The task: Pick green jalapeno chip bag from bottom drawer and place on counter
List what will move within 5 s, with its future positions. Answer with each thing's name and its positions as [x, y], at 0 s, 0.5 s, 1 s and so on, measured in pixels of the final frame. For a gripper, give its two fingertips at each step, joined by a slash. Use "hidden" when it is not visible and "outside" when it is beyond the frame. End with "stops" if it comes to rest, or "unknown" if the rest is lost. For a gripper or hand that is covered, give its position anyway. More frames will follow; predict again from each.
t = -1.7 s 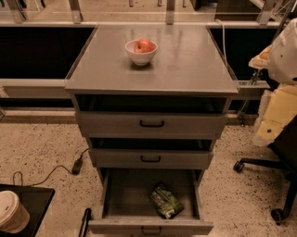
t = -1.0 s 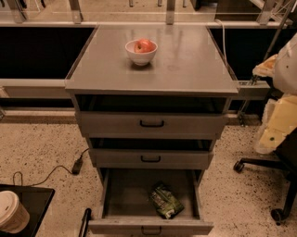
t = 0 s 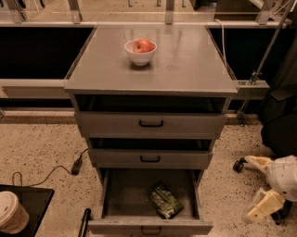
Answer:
white robot gripper with yellow fingers: [245, 158]/[246, 220] [237, 162]/[239, 222] [230, 166]/[232, 225] [191, 171]/[192, 226] [178, 171]/[178, 224] [181, 170]/[178, 222] [190, 172]/[185, 224] [196, 173]/[189, 224] [198, 172]/[191, 223] [210, 179]/[202, 225] [211, 179]/[206, 223]

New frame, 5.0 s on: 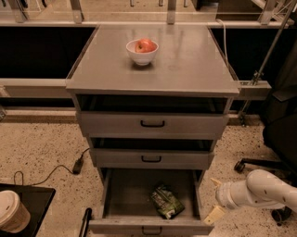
white robot gripper with yellow fingers: [211, 179]/[206, 223] [208, 177]/[203, 220] [195, 171]/[190, 211] [183, 165]/[178, 202] [178, 166]/[172, 202] [169, 169]/[163, 203] [159, 173]/[153, 206] [158, 175]/[152, 207] [156, 181]/[149, 211] [162, 181]/[152, 208] [169, 184]/[156, 207]

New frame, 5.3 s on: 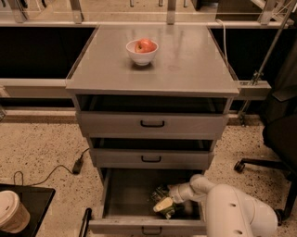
green jalapeno chip bag: [166, 202] [164, 202] [164, 202] [164, 202] [165, 202] [166, 204] [170, 202] [176, 194] [176, 193] [179, 178] [175, 167]
white robot gripper with yellow fingers: [168, 186]/[155, 210] [165, 189]/[151, 211] [165, 189]/[151, 210] [163, 192]/[153, 204] [161, 196]/[157, 201] [161, 195]/[159, 200] [167, 190]/[164, 196] [175, 181]/[171, 188] [175, 179]/[171, 187] [178, 164]/[174, 173] [176, 152]/[170, 162]

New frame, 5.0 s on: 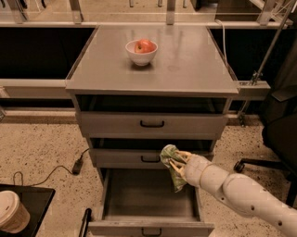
green jalapeno chip bag: [175, 167] [178, 159] [185, 134] [187, 125] [187, 121] [190, 76] [194, 31] [196, 30] [184, 26] [165, 33] [147, 57]
white robot gripper with yellow fingers: [176, 152]/[170, 162] [179, 143]/[173, 153] [187, 118]/[181, 129] [189, 109]/[182, 120] [189, 105]/[182, 116] [194, 56]/[186, 70] [200, 8]/[189, 24] [202, 6]/[191, 22] [187, 3]/[177, 17] [164, 9]/[155, 22] [140, 35]/[135, 47]

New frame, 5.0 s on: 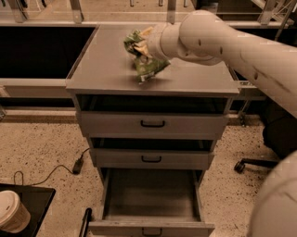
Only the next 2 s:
green jalapeno chip bag: [147, 57] [177, 61] [185, 63] [182, 63] [180, 63]
white robot gripper with yellow fingers: [140, 35]/[135, 47] [170, 39]/[164, 51] [179, 41]/[173, 52] [177, 41]/[171, 52] [175, 42]/[169, 53]

